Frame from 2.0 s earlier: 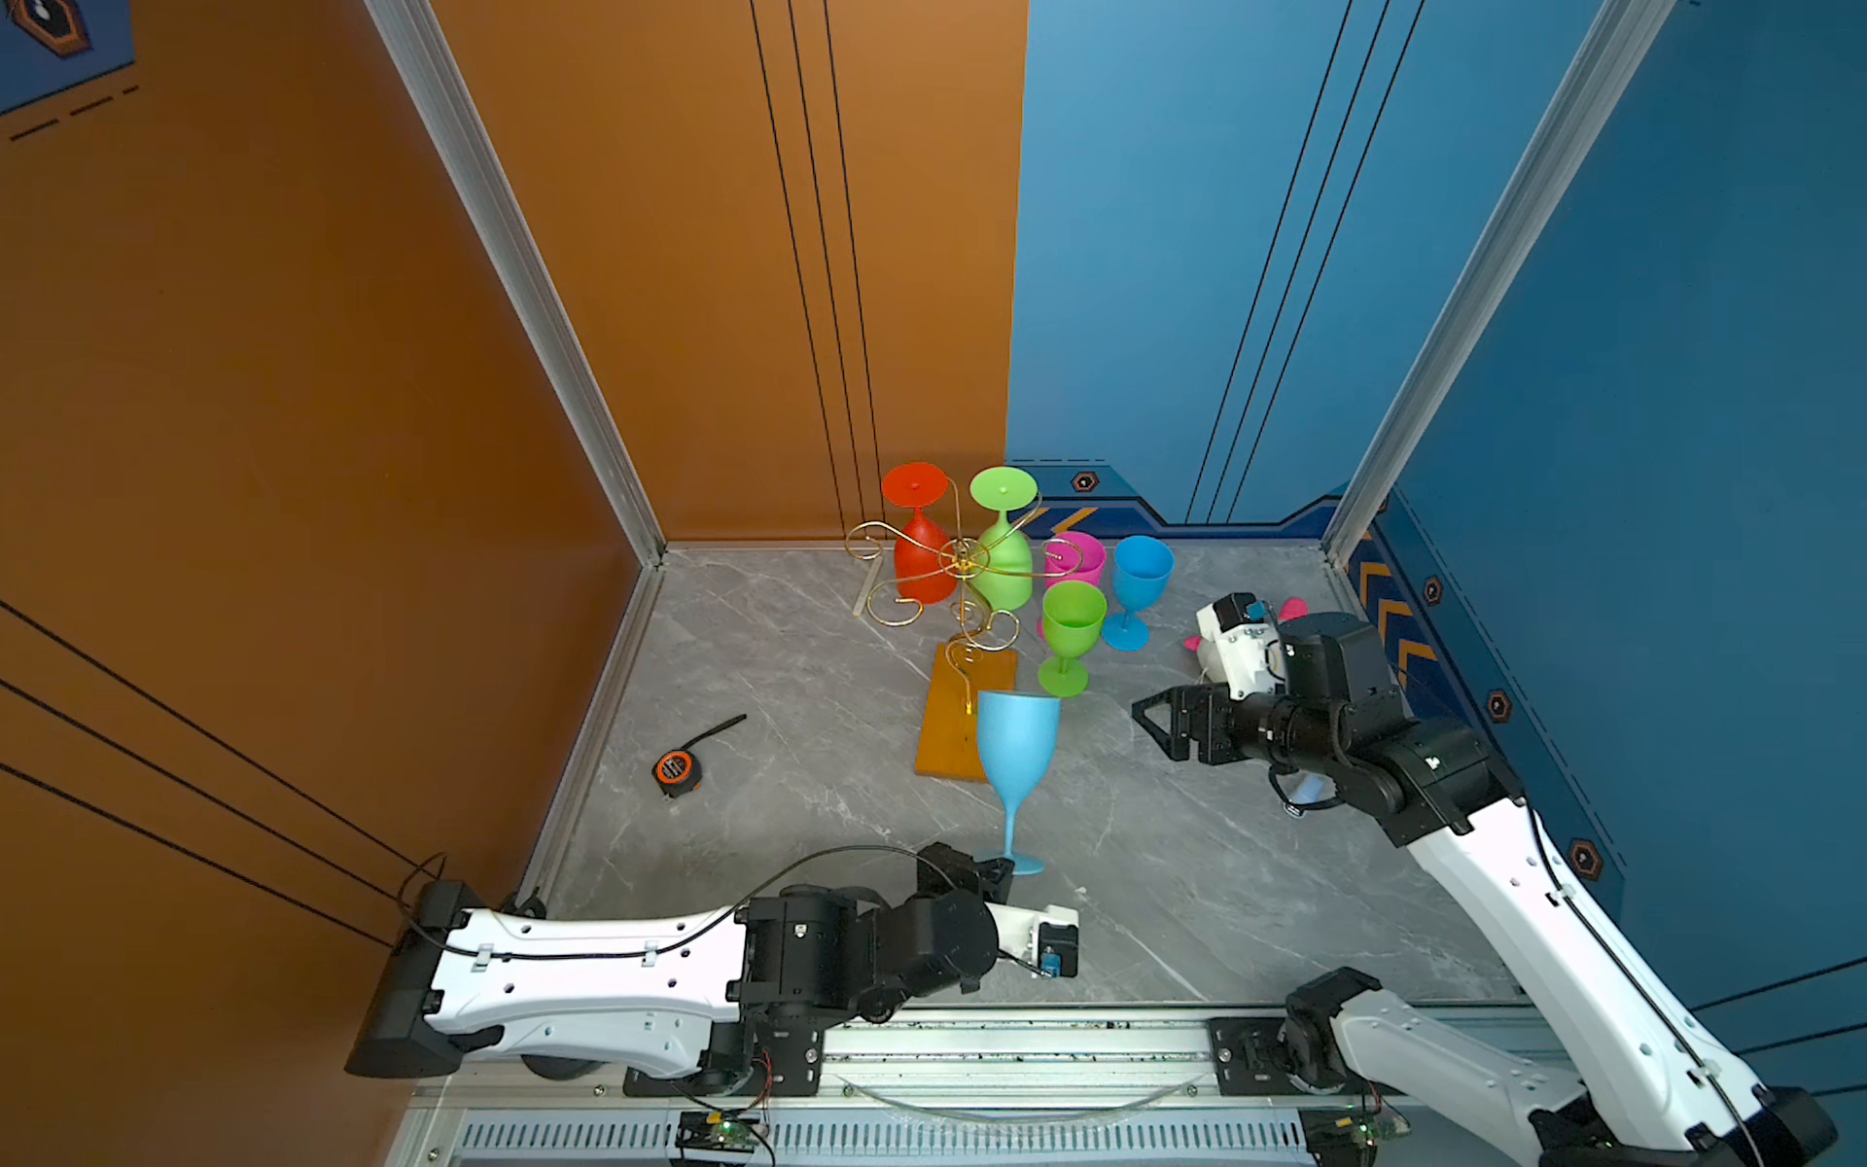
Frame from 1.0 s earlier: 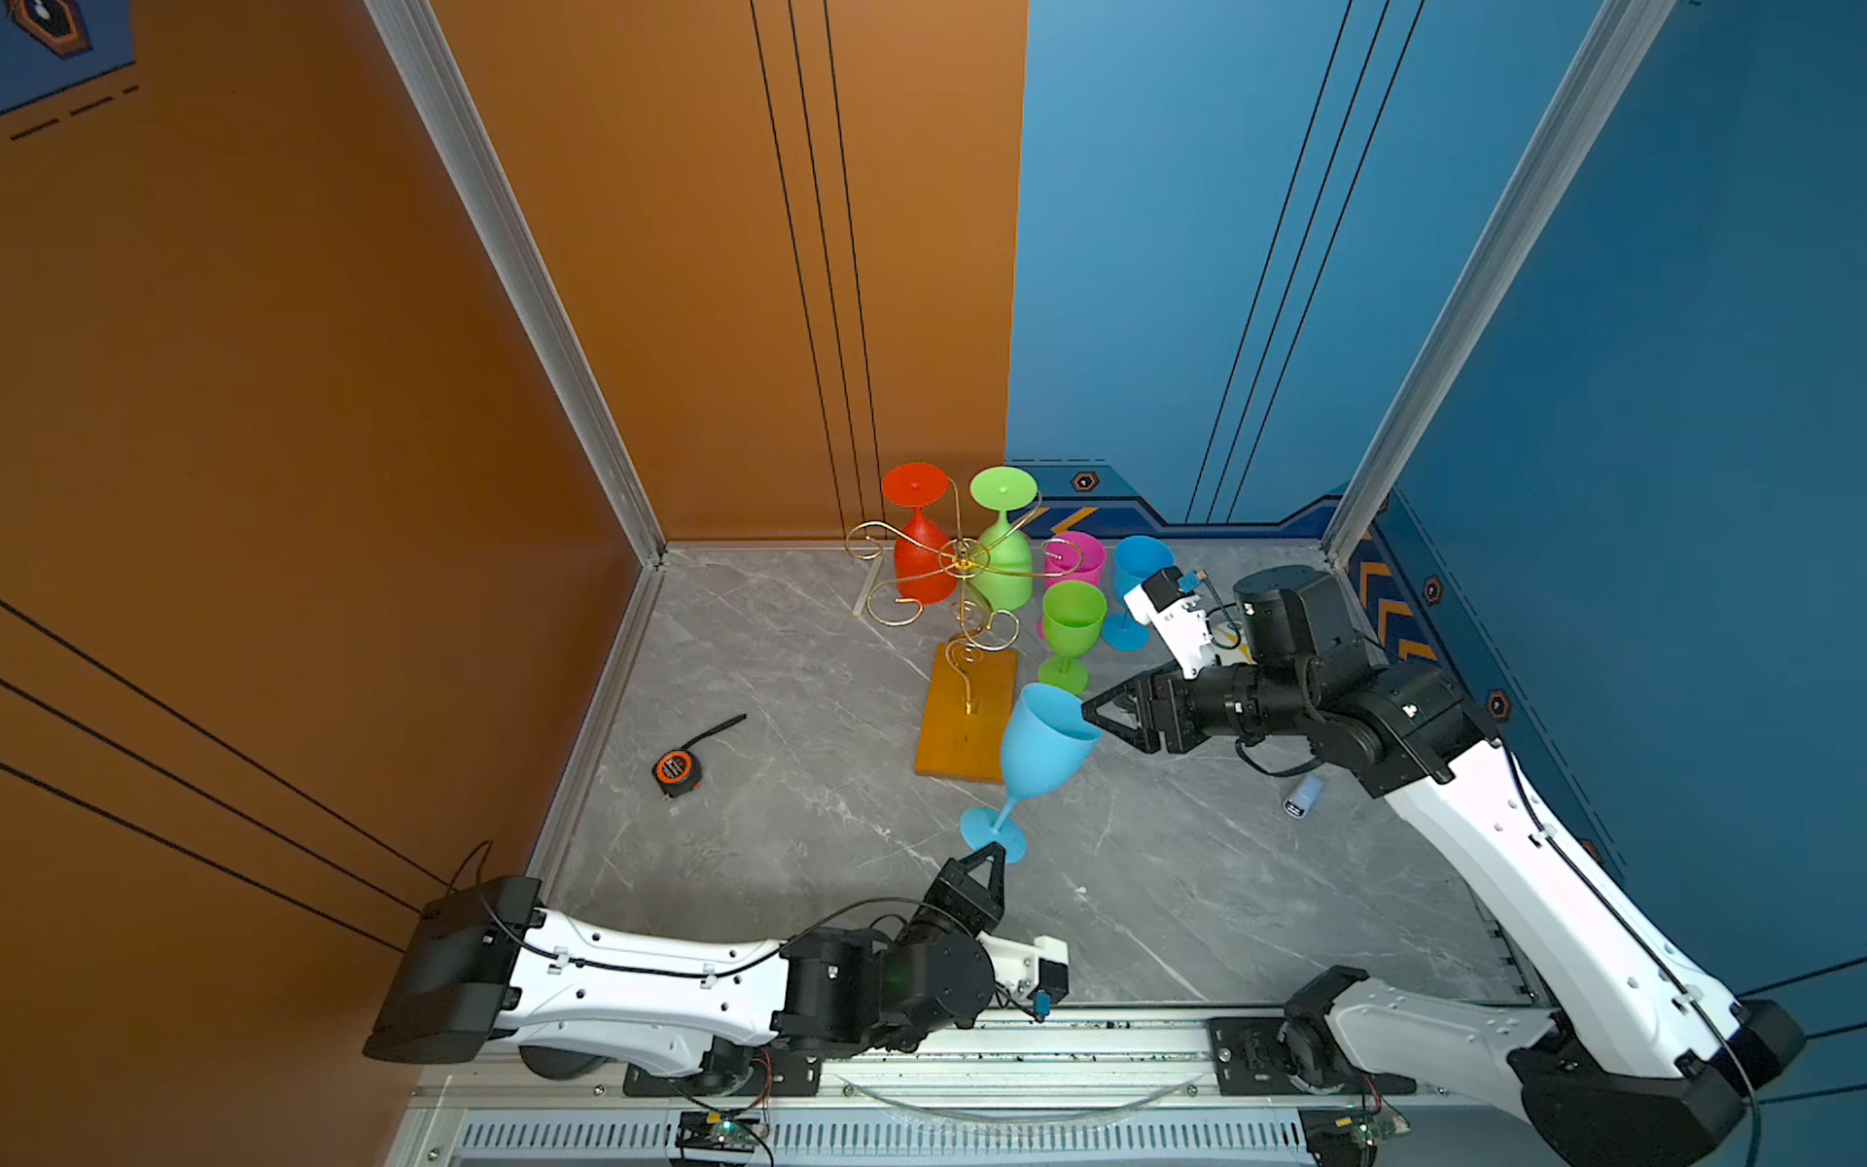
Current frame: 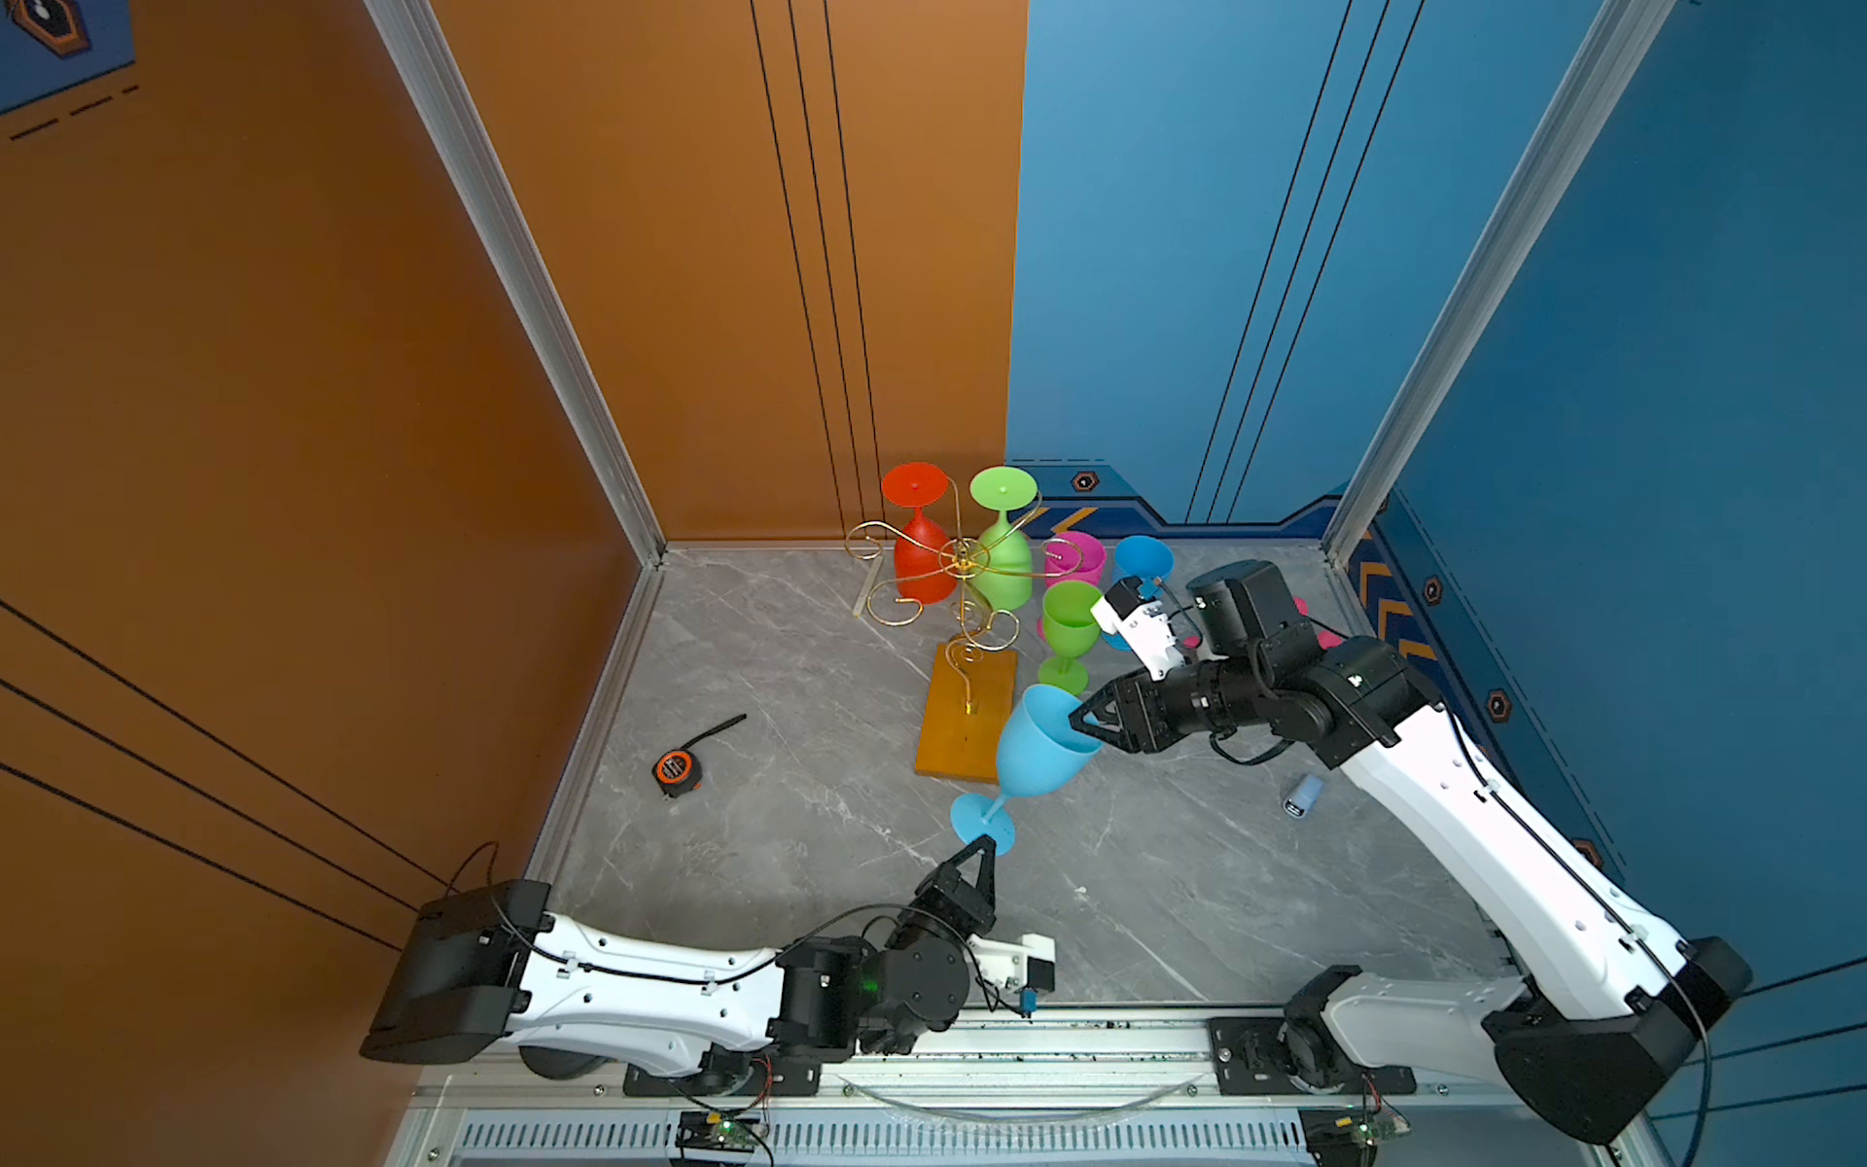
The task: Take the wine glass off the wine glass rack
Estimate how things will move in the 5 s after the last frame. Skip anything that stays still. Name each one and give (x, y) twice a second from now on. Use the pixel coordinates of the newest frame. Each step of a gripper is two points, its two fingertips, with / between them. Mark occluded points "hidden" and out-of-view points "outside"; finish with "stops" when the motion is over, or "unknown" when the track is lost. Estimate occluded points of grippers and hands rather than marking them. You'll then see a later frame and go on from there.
light blue wine glass: (1033, 759) (1035, 759) (1036, 759) (1039, 755) (1062, 735) (1091, 719) (1111, 715) (1129, 705) (1149, 683) (1149, 658) (1141, 639)
robot's left gripper: (989, 840)/(988, 841) (988, 840)/(987, 841) (987, 839)/(985, 840) (995, 831)/(980, 845) (995, 821)/(982, 854) (927, 733)/(965, 798) (833, 701)/(909, 749) (760, 709)/(846, 721) stops
robot's right gripper: (1072, 722)/(1092, 713) (1074, 719)/(1079, 717) (1075, 718)/(1076, 717) (1077, 714)/(1078, 714) (1102, 696)/(1103, 695) (1132, 686)/(1133, 686) (1154, 682)/(1155, 682) (1163, 673)/(1164, 673) (1194, 651)/(1196, 651) (1188, 625)/(1189, 625) (1180, 608)/(1181, 608)

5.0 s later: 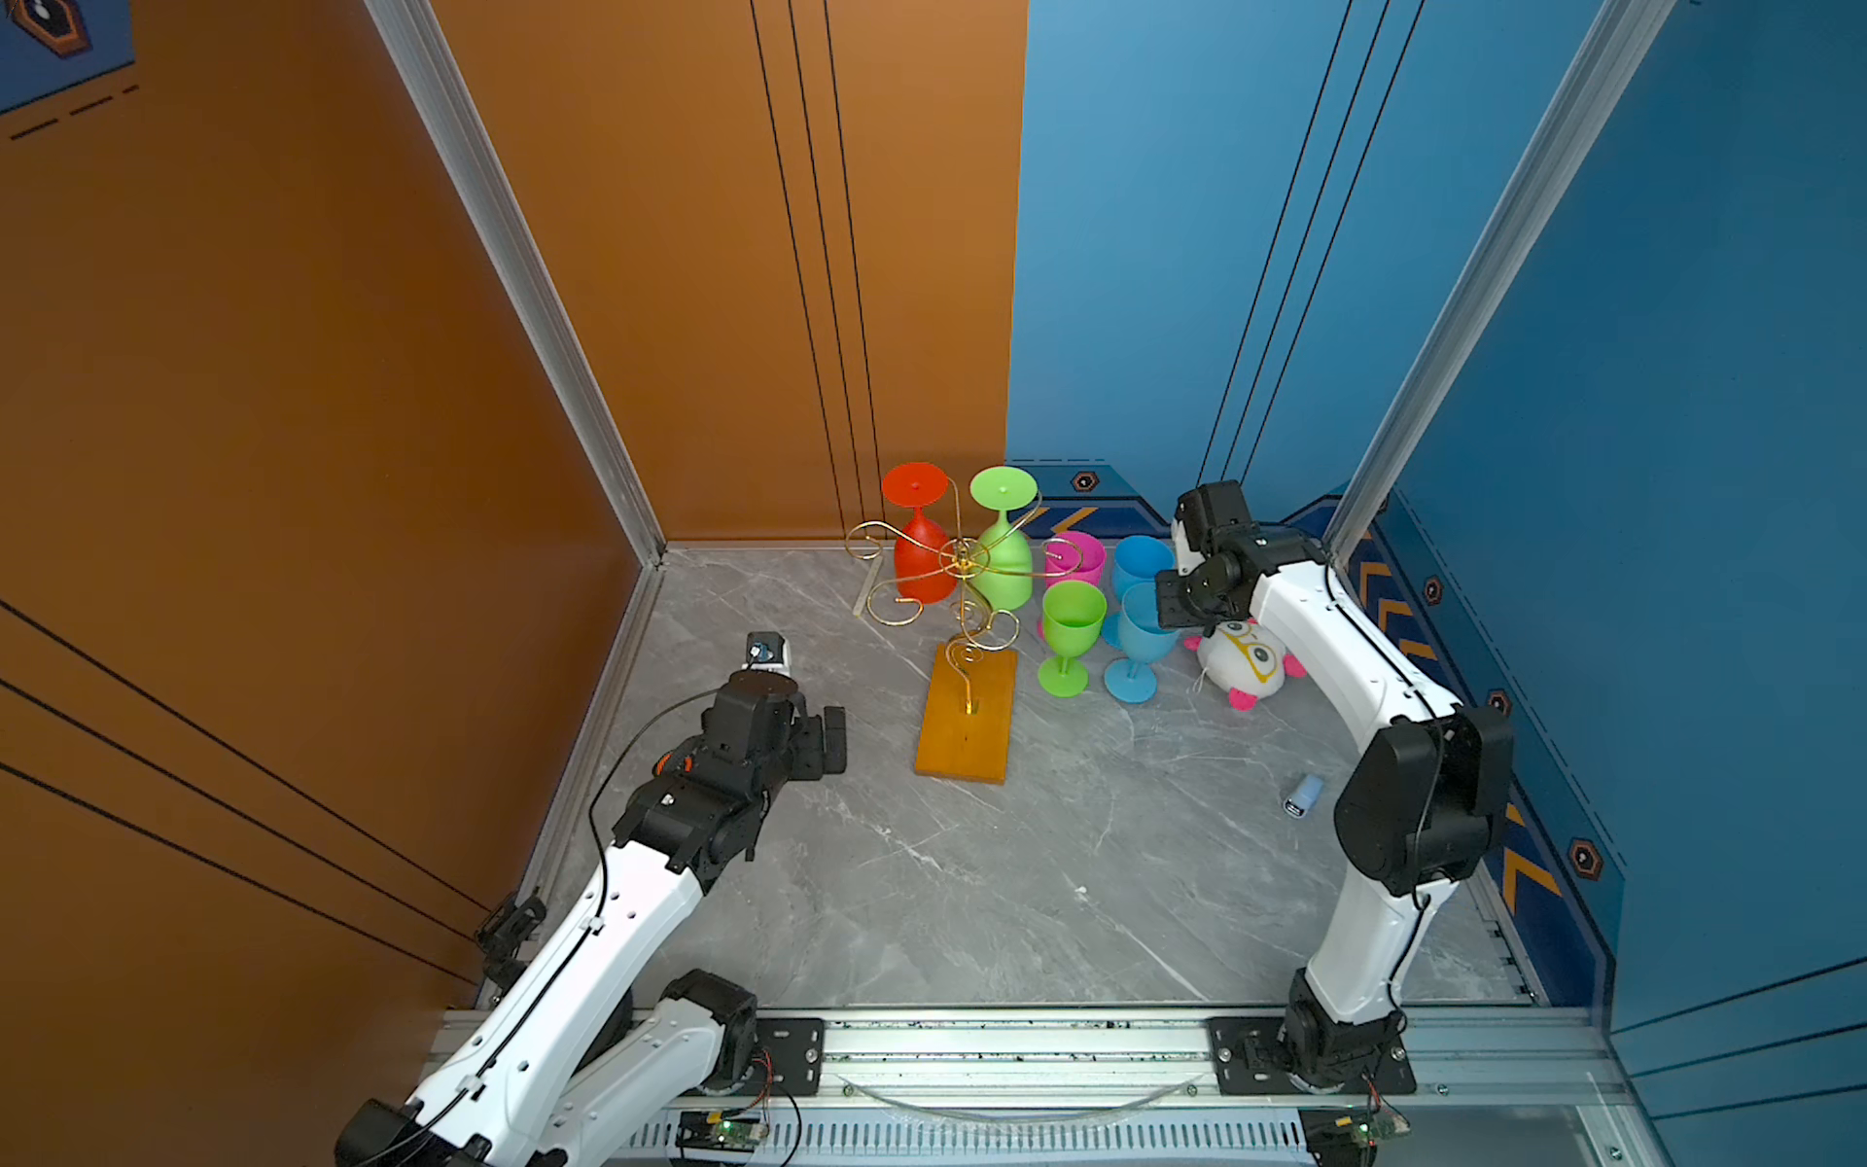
robot's right gripper: (1180, 608)/(1181, 608) (1175, 600)/(1176, 600) (1171, 602)/(1172, 602) (1170, 603)/(1173, 603) (1168, 606)/(1175, 606) (1159, 608)/(1187, 606) (1152, 563)/(1208, 563) (1108, 510)/(1148, 519) (1071, 491)/(1103, 508) (1042, 481)/(1070, 498) (1019, 484)/(1046, 500)

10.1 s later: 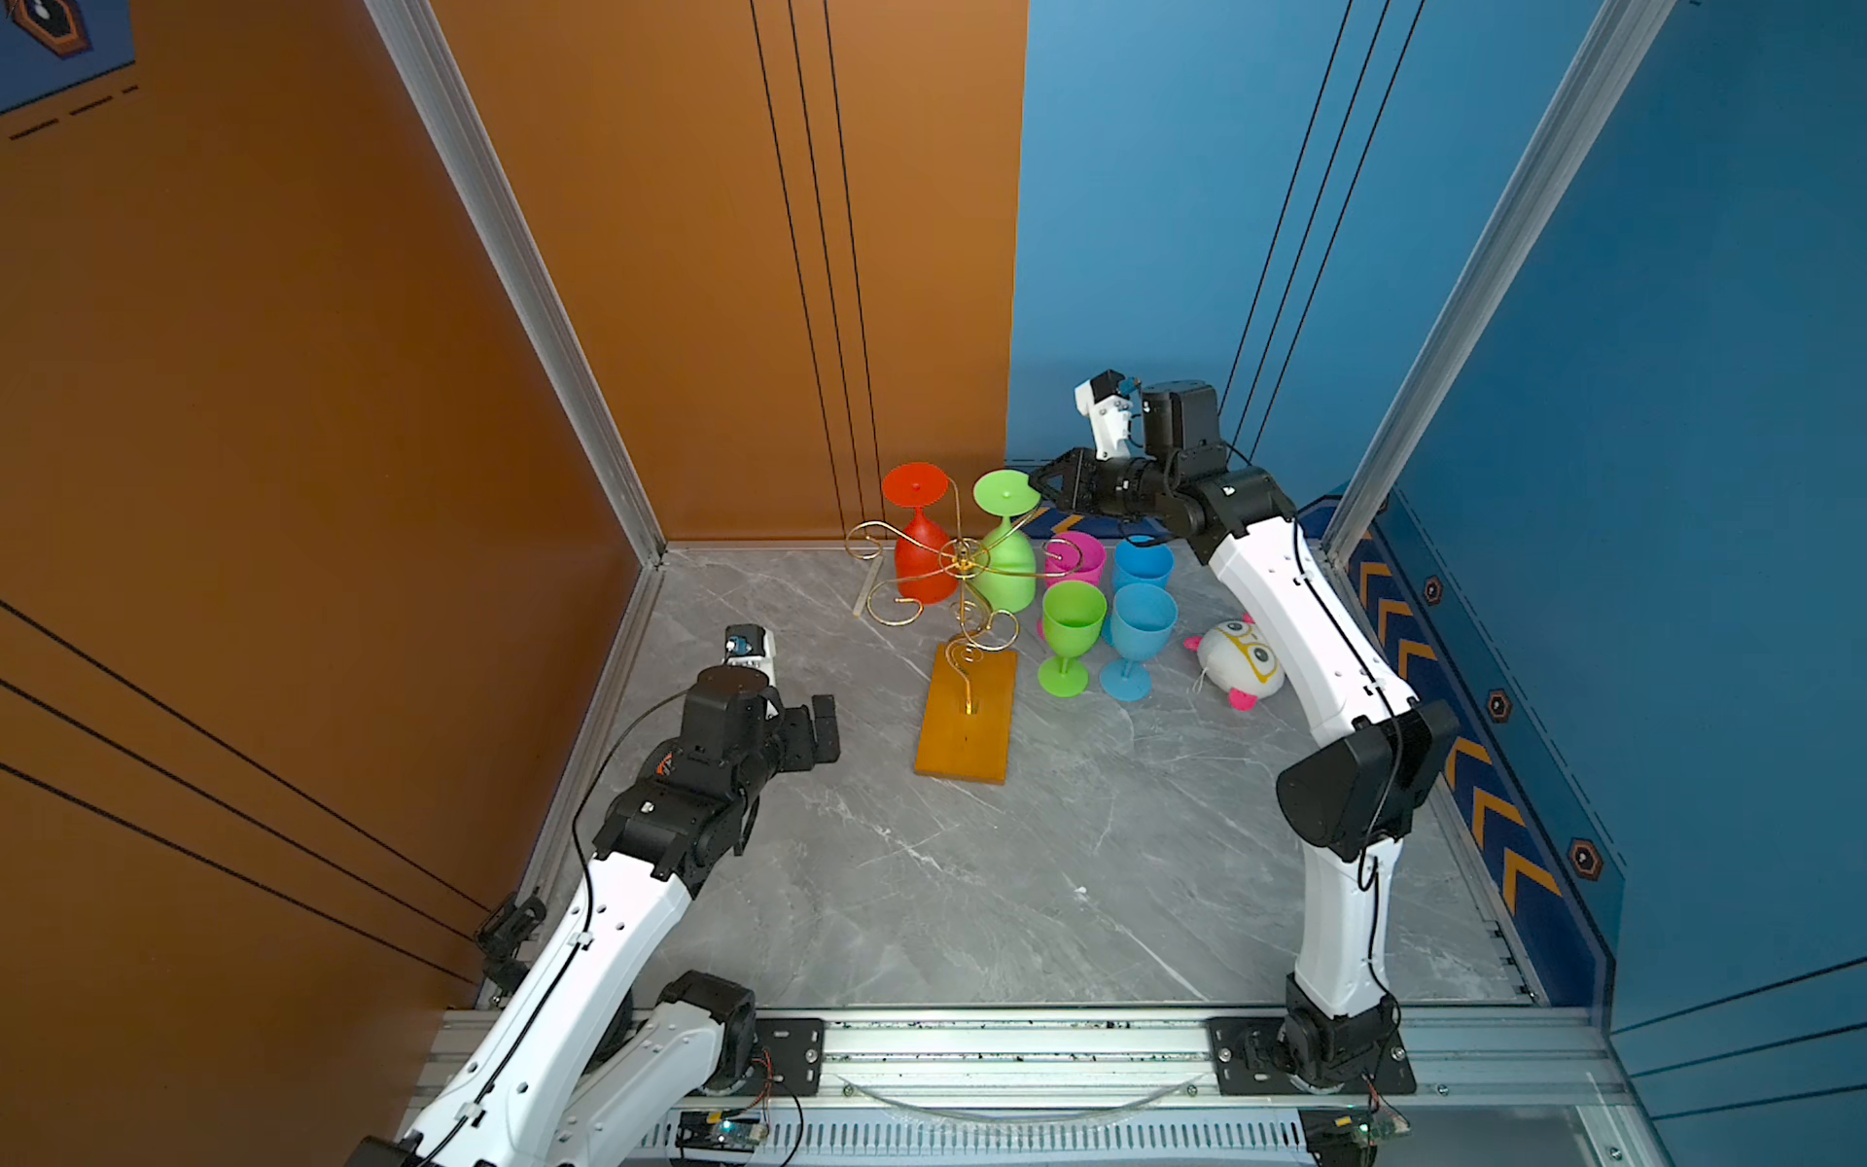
robot's left gripper: (748, 706)/(830, 701) (748, 706)/(830, 701) (751, 706)/(832, 702) (773, 657)/(850, 648) (829, 641)/(885, 620) (871, 624)/(896, 608) (879, 613)/(888, 606) (865, 608)/(869, 605) (856, 613)/(871, 599) (872, 607)/(881, 598) (877, 603)/(880, 600)
robot's right gripper: (1031, 479)/(1035, 480) (1023, 483)/(1031, 485) (1028, 473)/(1047, 483) (1022, 483)/(1044, 495) (1023, 491)/(1043, 503) (1030, 503)/(1048, 515) (1059, 530)/(1075, 541) (1053, 541)/(1066, 548) (1076, 529)/(1094, 538) (1065, 547)/(1080, 555) (1057, 554)/(1063, 559)

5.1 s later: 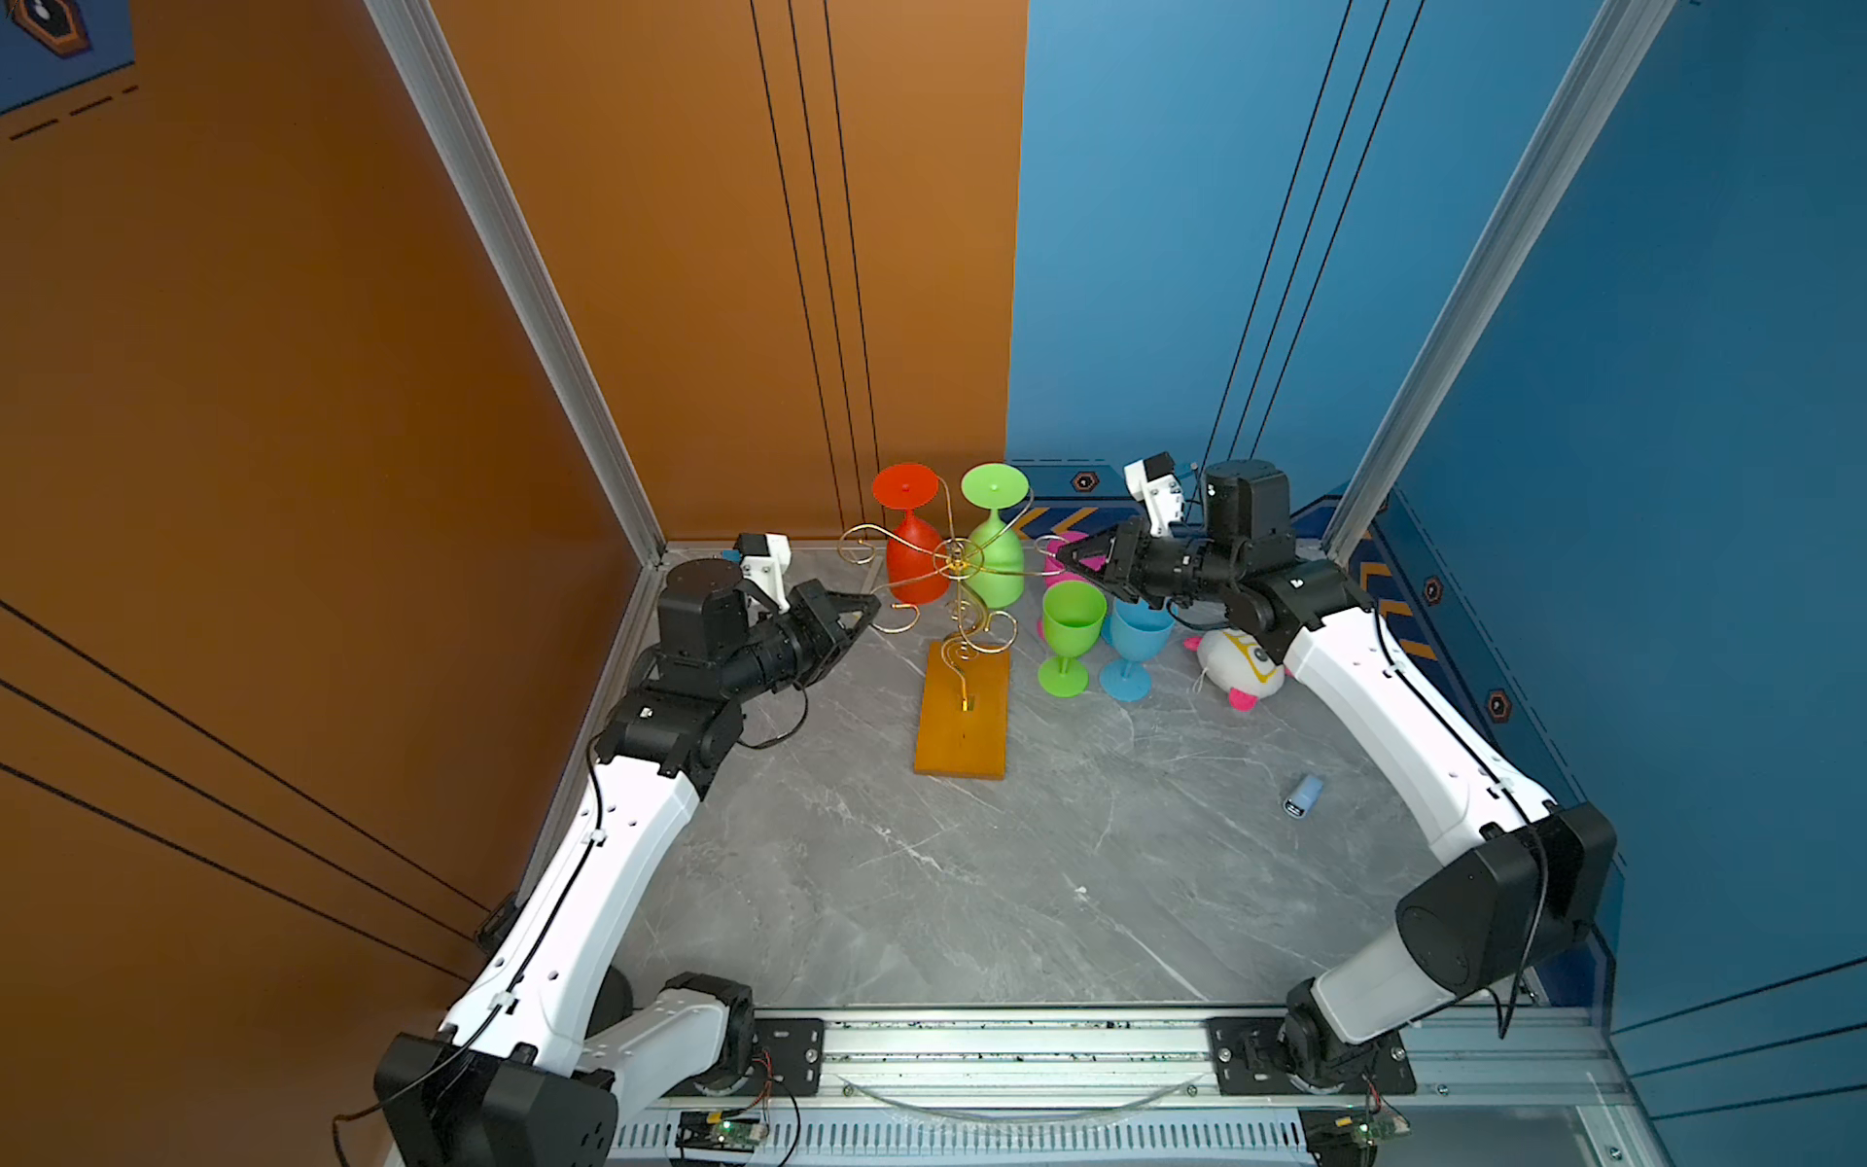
robot's left gripper: (877, 605)/(879, 602) (873, 613)/(875, 611) (871, 598)/(873, 595) (866, 611)/(868, 609) (862, 639)/(864, 637) (863, 636)/(864, 634) (862, 612)/(868, 606) (853, 611)/(868, 595) (779, 638)/(811, 613) (766, 681)/(806, 657) (762, 679)/(803, 656)
robot's right gripper: (1058, 555)/(1064, 560) (1057, 558)/(1061, 562) (1058, 556)/(1062, 559) (1055, 562)/(1057, 565) (1056, 581)/(1058, 584) (1057, 579)/(1060, 582) (1050, 554)/(1057, 560) (1069, 499)/(1087, 515) (1022, 483)/(1039, 501) (994, 472)/(1010, 487) (995, 480)/(1002, 485)

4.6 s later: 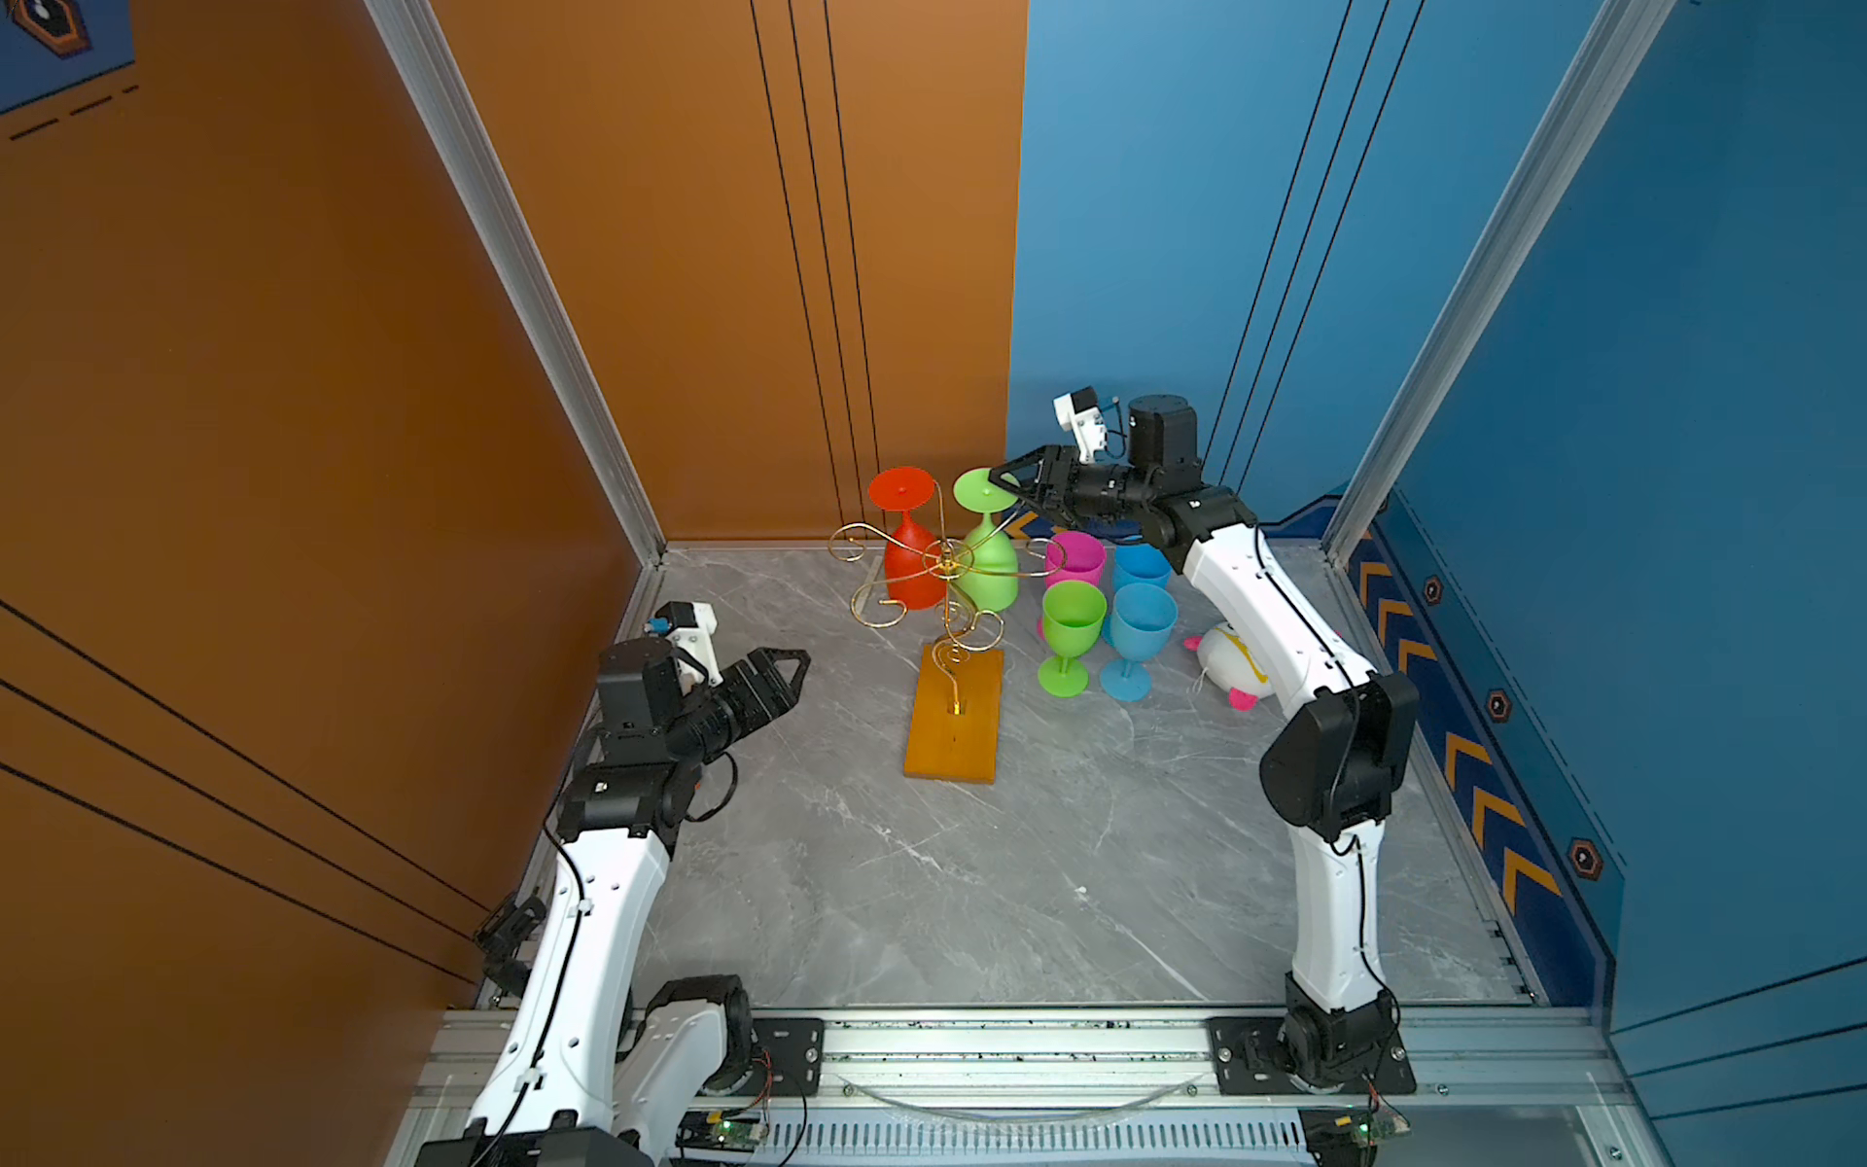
robot's right gripper: (991, 475)/(1005, 489) (998, 480)/(1005, 484) (1010, 483)/(1016, 486) (1023, 480)/(1032, 484) (1030, 479)/(1035, 481) (1037, 460)/(1053, 468) (1045, 469)/(1064, 482) (1036, 485)/(1052, 500) (1031, 477)/(1044, 492) (1026, 476)/(1037, 490) (1014, 483)/(1020, 492)

